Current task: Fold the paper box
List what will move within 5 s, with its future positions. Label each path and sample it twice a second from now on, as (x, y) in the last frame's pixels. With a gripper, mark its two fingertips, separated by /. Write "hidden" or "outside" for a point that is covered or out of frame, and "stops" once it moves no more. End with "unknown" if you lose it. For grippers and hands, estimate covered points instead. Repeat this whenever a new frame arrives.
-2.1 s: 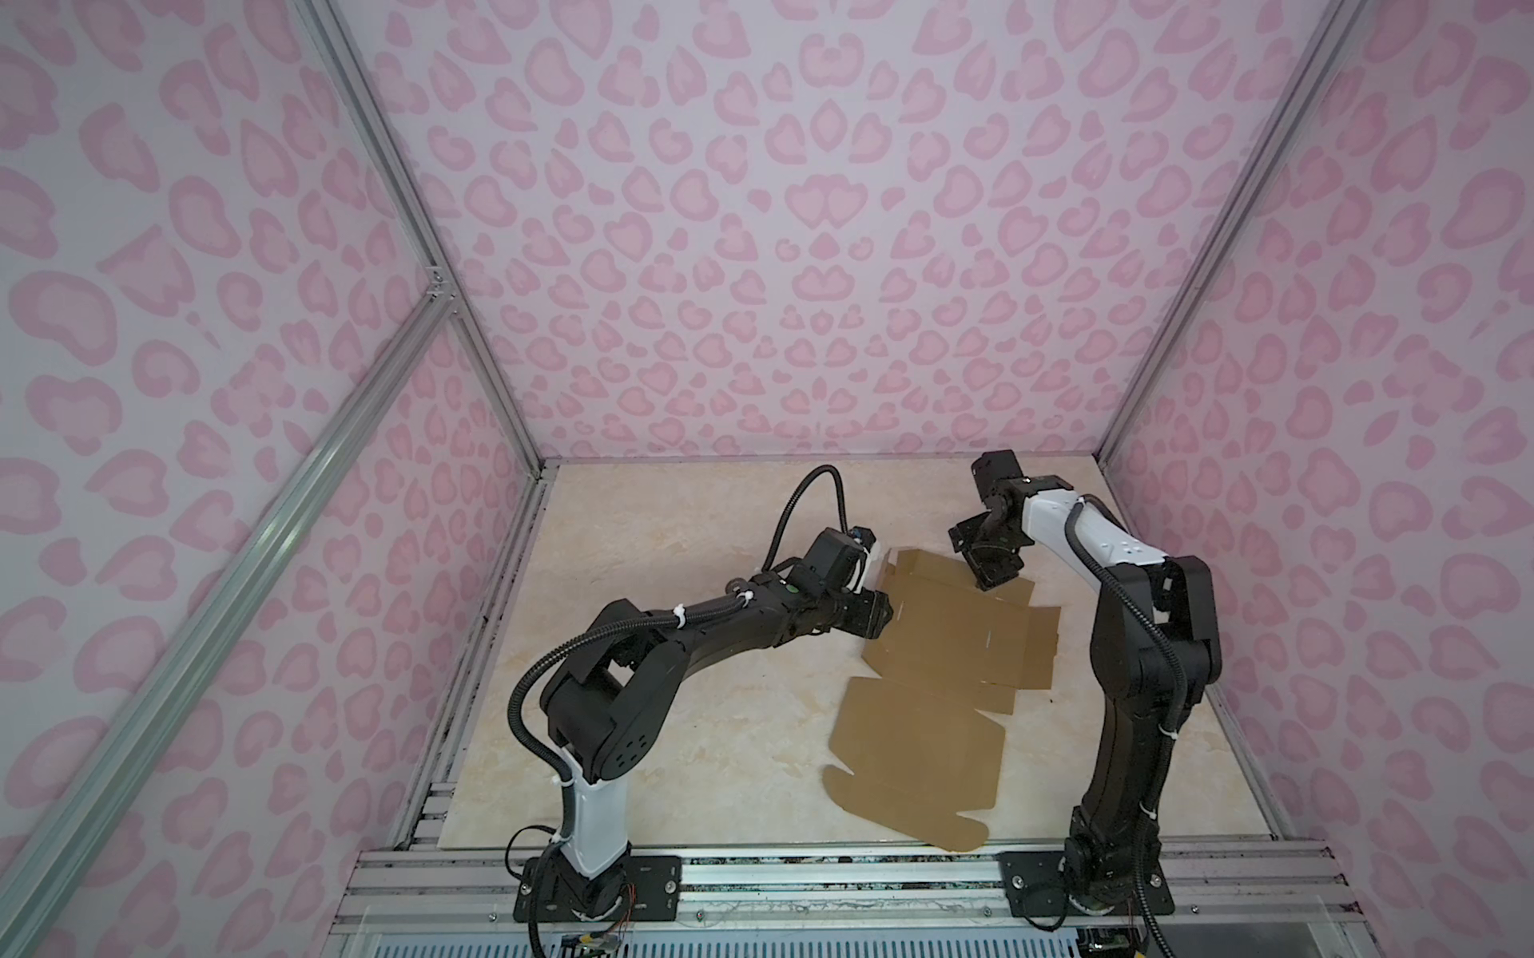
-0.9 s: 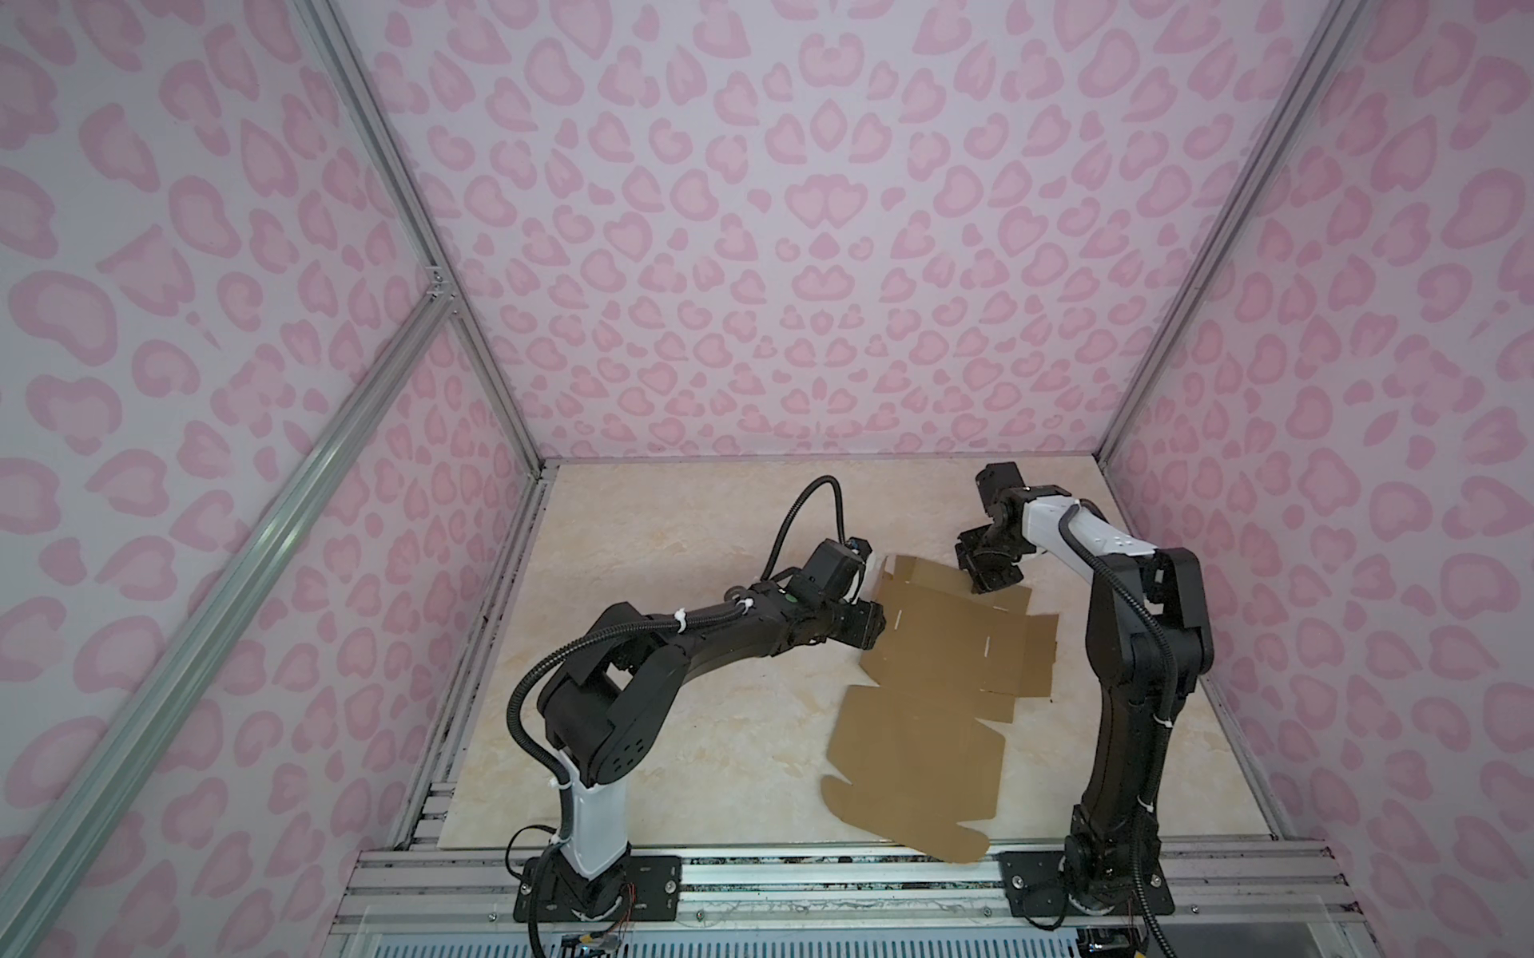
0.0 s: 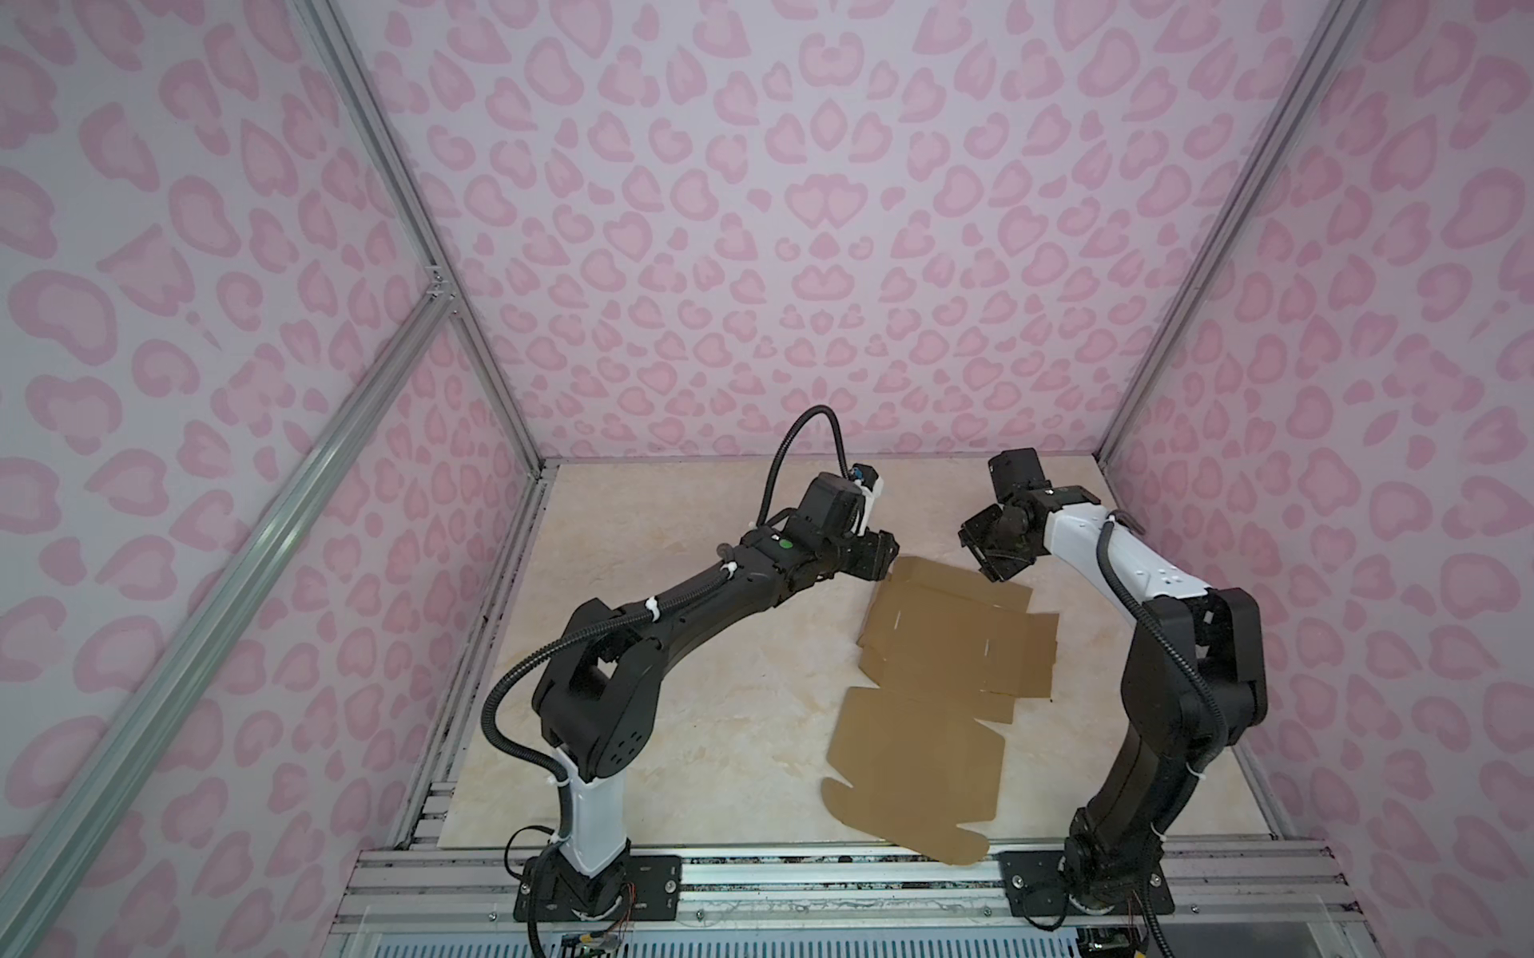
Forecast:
brown cardboard box blank: (935, 704) (935, 704) (935, 704) (936, 705) (936, 706) (937, 707) (937, 707) (937, 714) (949, 687) (947, 630) (928, 663)
robot's left gripper: (868, 540)/(901, 550) (885, 539)/(910, 561) (897, 543)/(920, 565) (899, 547)/(921, 568) (900, 555)/(915, 569) (887, 557)/(905, 574) (879, 562)/(892, 573) (890, 567)/(891, 568) (859, 564)/(860, 565) (865, 512)/(866, 513) (858, 545)/(860, 546)
robot's right gripper: (966, 545)/(982, 567) (1006, 529)/(1028, 551) (1022, 531)/(1048, 552) (1027, 537)/(1056, 556) (1027, 536)/(1055, 556) (1029, 536)/(1058, 556) (1026, 539)/(1056, 558) (1024, 541)/(1055, 561) (981, 548)/(1008, 571) (944, 534)/(968, 558) (938, 542)/(959, 568)

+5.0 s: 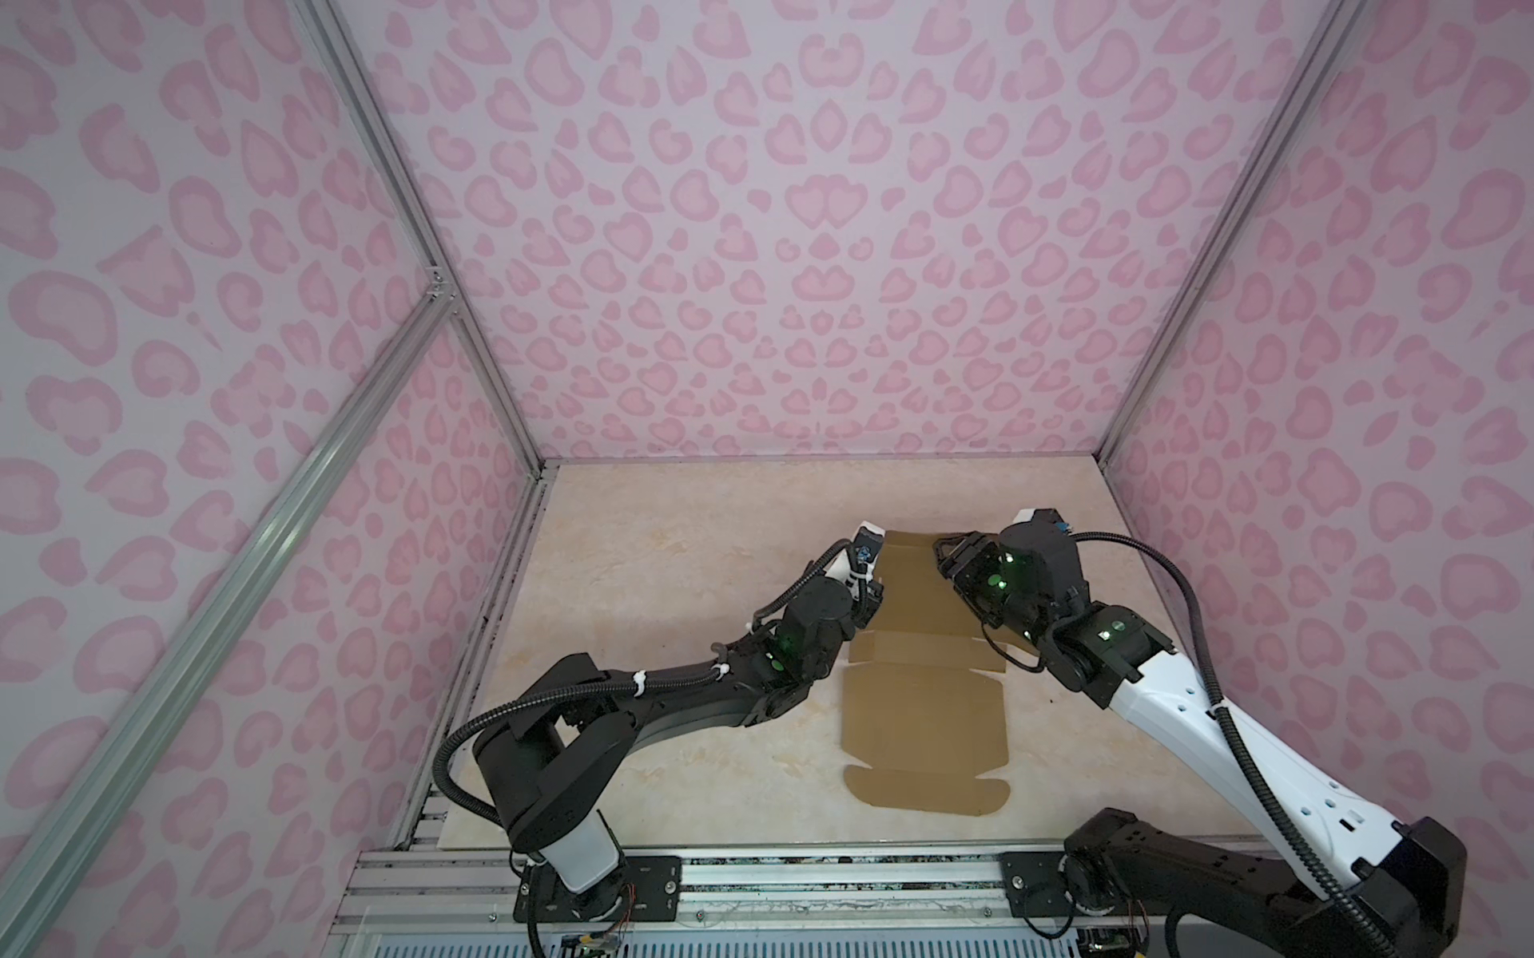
brown cardboard box blank: (928, 663) (925, 668) (925, 671) (937, 668) (948, 670) (954, 678) (953, 652) (946, 656) (954, 662) (971, 668) (971, 669)
robot's left gripper: (858, 545)/(860, 546) (851, 558)/(853, 559) (848, 563)/(850, 564) (845, 565)/(846, 565) (831, 555)/(851, 562) (801, 577)/(839, 593) (869, 598)/(900, 628) (858, 621)/(887, 647) (819, 588)/(852, 606) (859, 588)/(889, 593) (884, 616)/(911, 609)
robot's right gripper: (938, 542)/(959, 568) (932, 528)/(948, 556) (916, 535)/(929, 559) (916, 545)/(921, 555) (920, 562)/(920, 562) (928, 575)/(928, 575) (932, 563)/(932, 563) (942, 566)/(942, 567) (947, 577)/(947, 578) stops

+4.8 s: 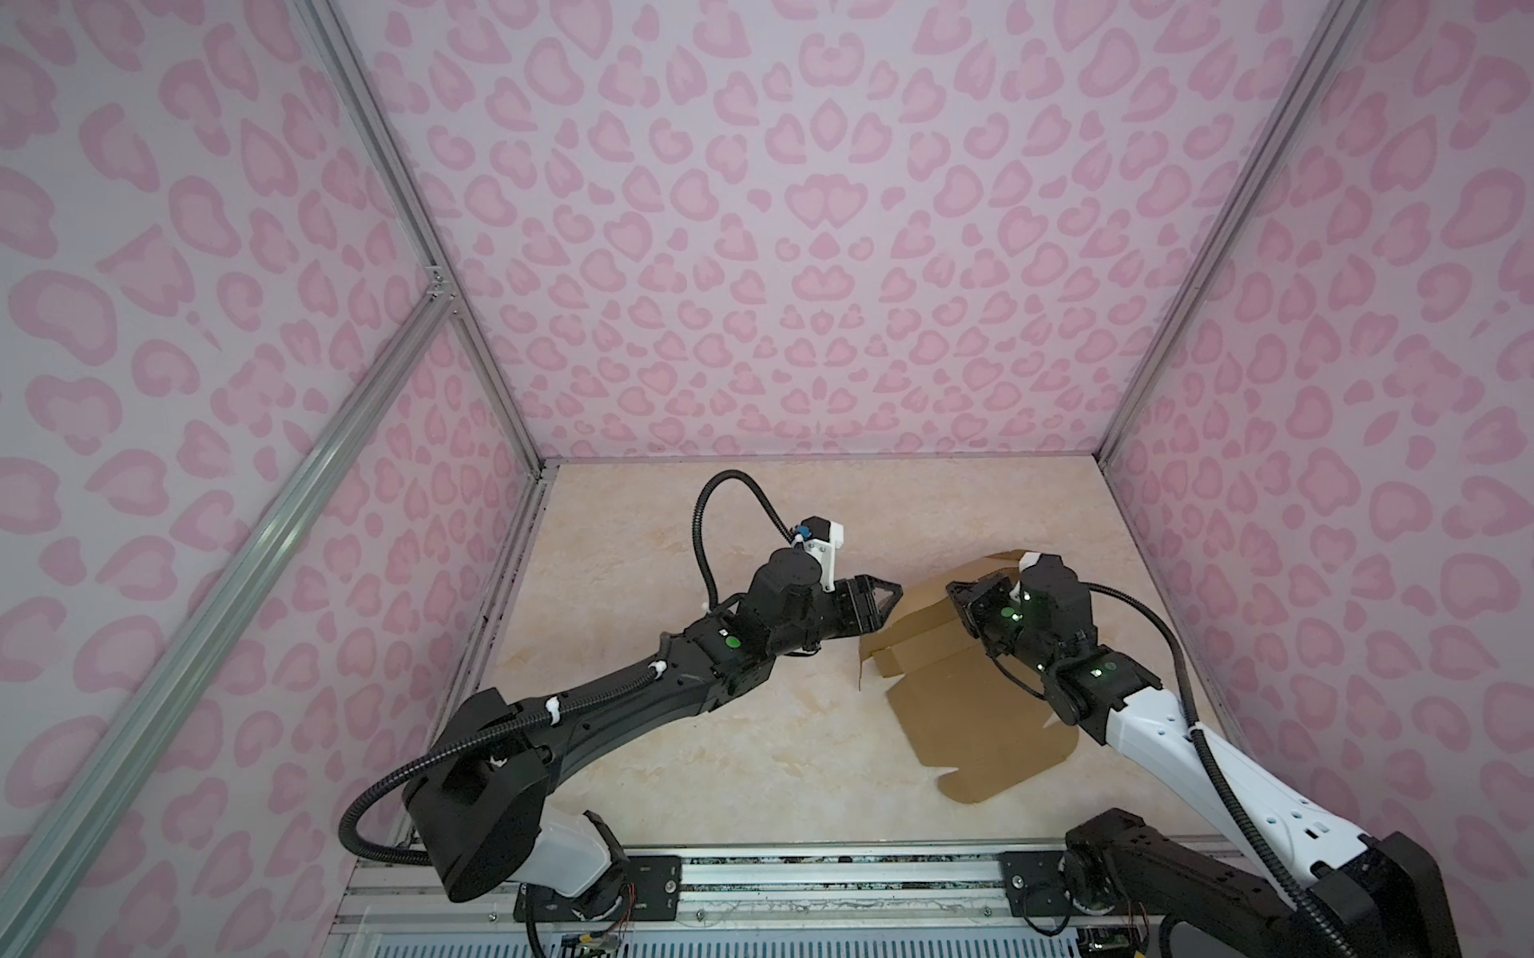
brown cardboard box blank: (971, 668) (971, 671) (971, 673) (969, 692) (949, 666) (927, 649) (906, 637) (890, 627) stops
robot's left gripper: (874, 598)/(902, 592) (884, 622)/(912, 615) (898, 619)/(923, 611) (886, 605)/(910, 598) (740, 584)/(784, 590) (689, 606)/(742, 618) (707, 615)/(757, 623) (711, 603)/(757, 610) (753, 601)/(791, 618) (769, 601)/(804, 621) (786, 600)/(817, 621)
robot's right gripper: (949, 586)/(949, 586) (946, 591)/(946, 591) (945, 596)/(945, 596) (944, 603)/(945, 603) (923, 584)/(923, 584) (873, 565)/(873, 565) stops

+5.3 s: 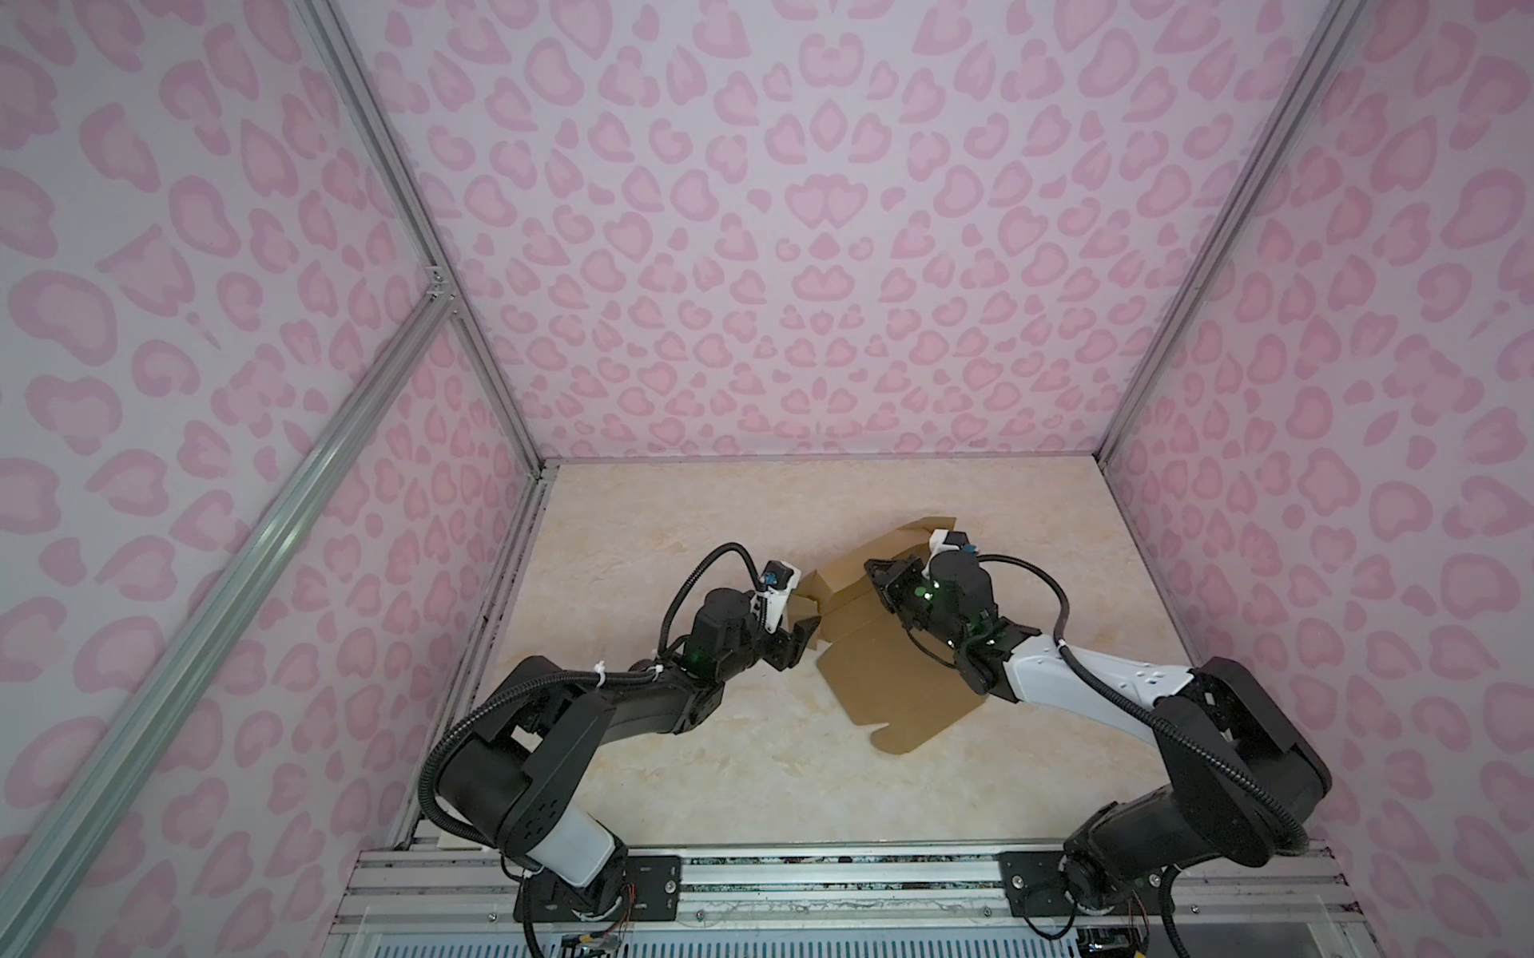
robot's left gripper: (789, 599)/(820, 621) (797, 598)/(826, 622) (730, 561)/(773, 571) (737, 589)/(775, 597) (763, 603)/(798, 614) (779, 613)/(814, 625) (785, 619)/(821, 633) (792, 626)/(827, 642) (799, 621)/(833, 638) (814, 618)/(846, 635) (817, 614)/(848, 629)

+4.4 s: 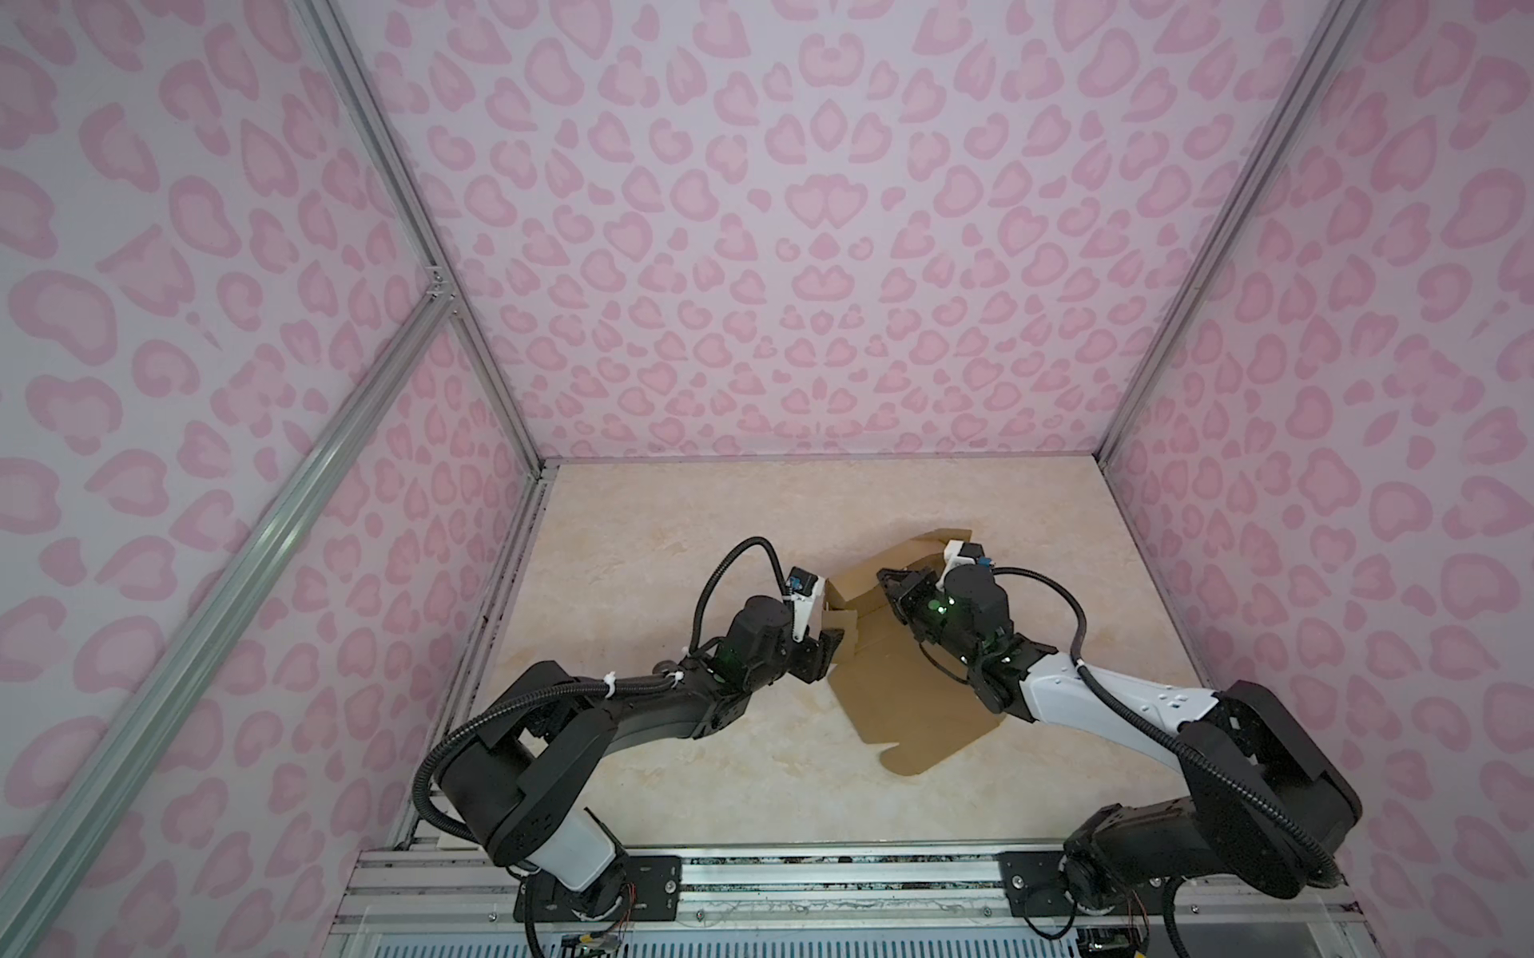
brown cardboard box blank: (911, 649) (911, 652) (910, 656) (906, 660) (902, 664) (899, 666) (896, 669) (894, 673) (885, 678) (876, 690) (858, 700)
robot's left gripper: (811, 618)/(843, 635) (818, 615)/(848, 630) (819, 616)/(849, 630) (823, 619)/(853, 631) (822, 617)/(852, 627) (821, 619)/(849, 626) (822, 621)/(844, 626) (819, 623)/(841, 627) (808, 627)/(829, 630) (805, 627)/(817, 628) (800, 622)/(804, 622)
robot's right gripper: (881, 573)/(881, 573) (880, 578)/(880, 578) (882, 582)/(882, 583) (880, 590)/(880, 590) (877, 597)/(877, 597) (874, 600)/(874, 600) (874, 601)/(874, 601) (867, 603)/(867, 603) (857, 610)/(857, 610) (854, 612)/(854, 613) (847, 600)/(858, 612)

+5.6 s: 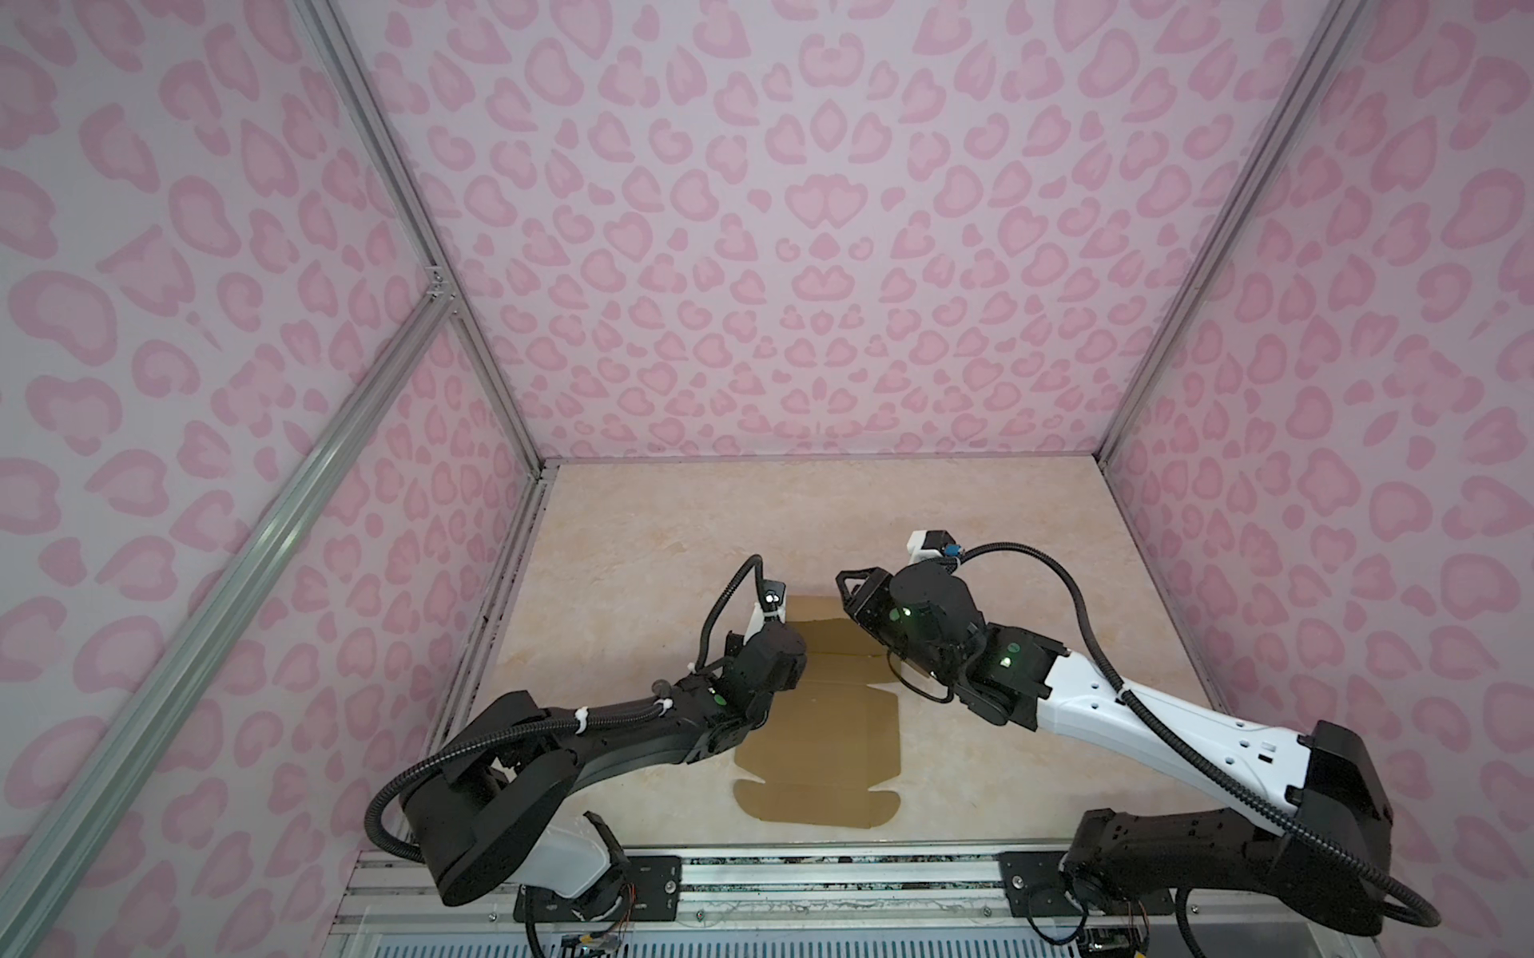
robot's right gripper: (839, 576)/(852, 588) (823, 589)/(838, 597) (858, 628)/(877, 634) (845, 642)/(861, 647) (846, 632)/(859, 636) (853, 636)/(866, 640) (910, 685)/(925, 689) (985, 643)/(1002, 651) (929, 632)/(942, 640) (905, 654)/(918, 659) (901, 671)/(913, 676)

